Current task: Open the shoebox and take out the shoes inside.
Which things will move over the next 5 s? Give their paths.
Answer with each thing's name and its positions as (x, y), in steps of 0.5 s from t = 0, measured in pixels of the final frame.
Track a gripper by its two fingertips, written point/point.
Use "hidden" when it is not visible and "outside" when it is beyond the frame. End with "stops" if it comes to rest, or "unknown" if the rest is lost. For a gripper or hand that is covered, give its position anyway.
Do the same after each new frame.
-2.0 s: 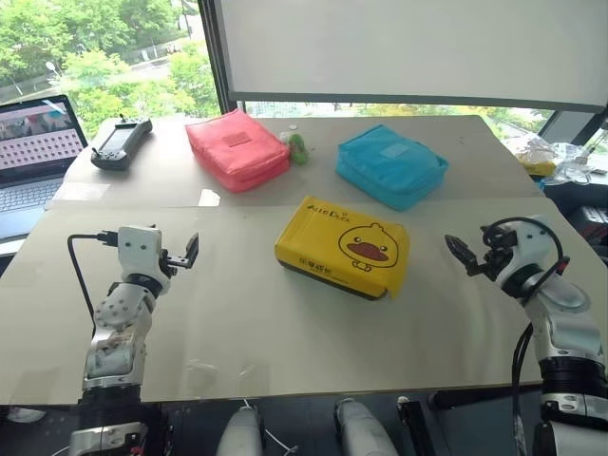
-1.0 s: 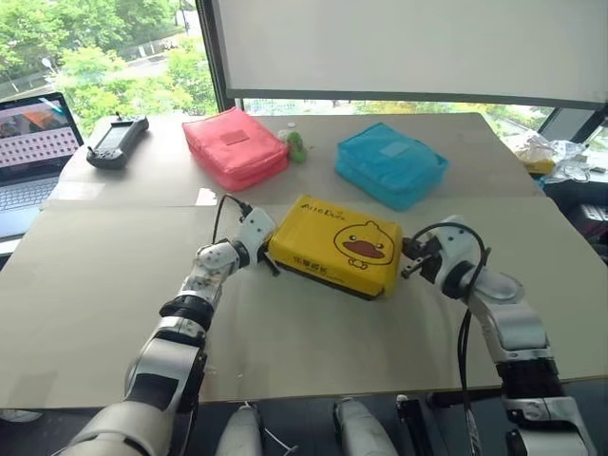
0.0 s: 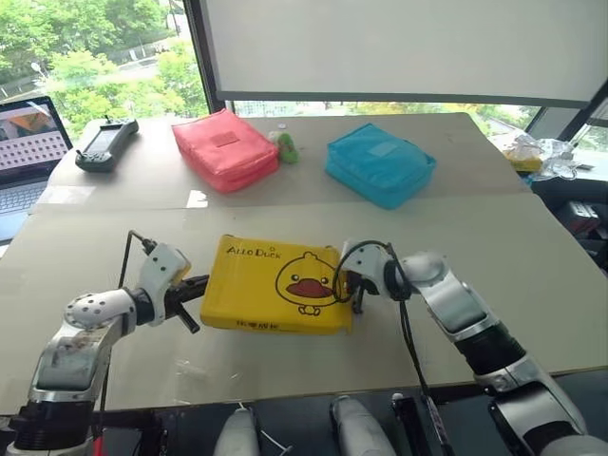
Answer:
yellow duck shoebox: (276, 287) (276, 287) (270, 289) (258, 280) (252, 272) (250, 269) (250, 269) (247, 268) stops
left gripper: (217, 276)/(217, 282) (143, 242)/(159, 260) (187, 223)/(200, 278) (164, 254)/(179, 307) (142, 280)/(160, 331) (123, 294)/(144, 341) (123, 294)/(143, 344) (130, 286)/(149, 336) stops
right gripper: (334, 276)/(333, 280) (368, 279)/(366, 283) (334, 315)/(334, 321) (309, 281)/(309, 295) (287, 254)/(285, 279) (266, 250)/(261, 290) (275, 277)/(275, 318) (276, 284)/(272, 303) (271, 264)/(266, 286) (274, 270)/(272, 301) (278, 276)/(277, 315)

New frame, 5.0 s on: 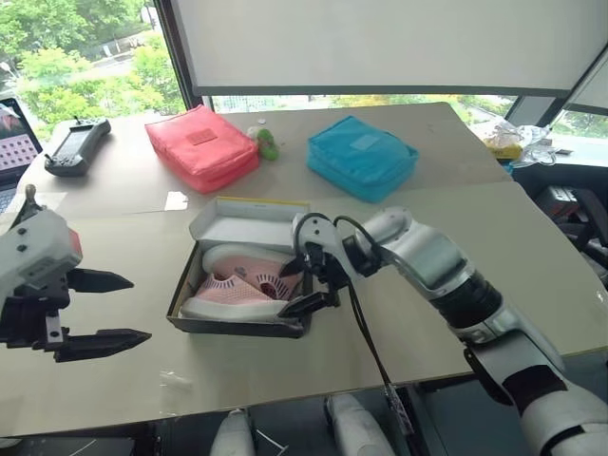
yellow duck shoebox: (243, 271) (246, 271) (247, 266) (260, 258) (262, 263) (275, 262) stops
pink child's shoe: (237, 301) (238, 299) (239, 291) (250, 278) (253, 272) (348, 165) (425, 220) (404, 244) stops
pink child's shoe: (252, 268) (254, 267) (257, 260) (269, 251) (275, 256) (286, 261) stops
left gripper: (134, 285)/(152, 335) (134, 284)/(152, 334) (135, 283)/(153, 333) (138, 281)/(157, 330) (142, 281)/(160, 330) (149, 276)/(166, 323) (177, 264)/(187, 310) (175, 264)/(186, 307) (170, 265)/(182, 309) (161, 272)/(176, 315) (160, 272)/(176, 316)
right gripper: (278, 276)/(277, 315) (280, 287)/(275, 312) (279, 287)/(271, 303) (292, 274)/(283, 288) (296, 266)/(287, 279) (383, 174)/(371, 184) (450, 234)/(442, 241) (378, 249)/(370, 279) (289, 220)/(283, 264) (270, 234)/(284, 280) (269, 246)/(284, 282)

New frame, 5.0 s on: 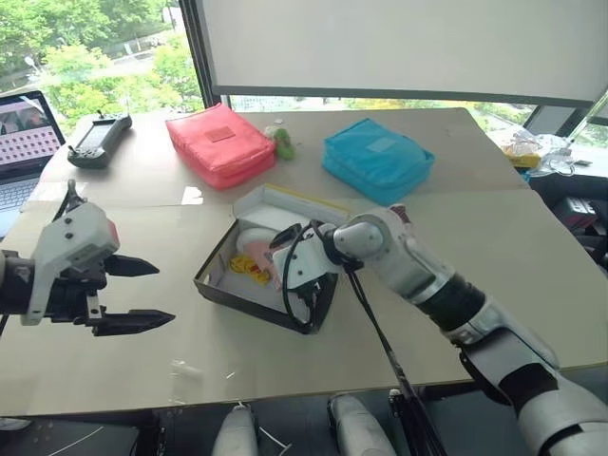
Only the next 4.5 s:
yellow duck shoebox: (273, 262) (269, 257) (261, 252) (260, 244) (257, 241) (257, 239) (276, 249) stops
pink child's shoe: (282, 260) (278, 255) (272, 249) (269, 238) (263, 220) (259, 200) (294, 161) (459, 187) (460, 234) (459, 236)
left gripper: (160, 272)/(176, 316) (162, 266)/(178, 311) (163, 263)/(180, 307) (167, 264)/(183, 309) (169, 265)/(185, 309) (170, 264)/(186, 308) (176, 259)/(192, 303) (192, 244)/(206, 289) (194, 240)/(210, 281) (192, 238)/(211, 277)
right gripper: (269, 246)/(284, 282) (266, 250)/(276, 271) (264, 254)/(269, 266) (253, 241)/(257, 251) (247, 220)/(251, 230) (243, 199)/(247, 208) (278, 136)/(284, 143) (460, 165)/(466, 175) (494, 207)/(500, 215) (537, 196)/(545, 207)

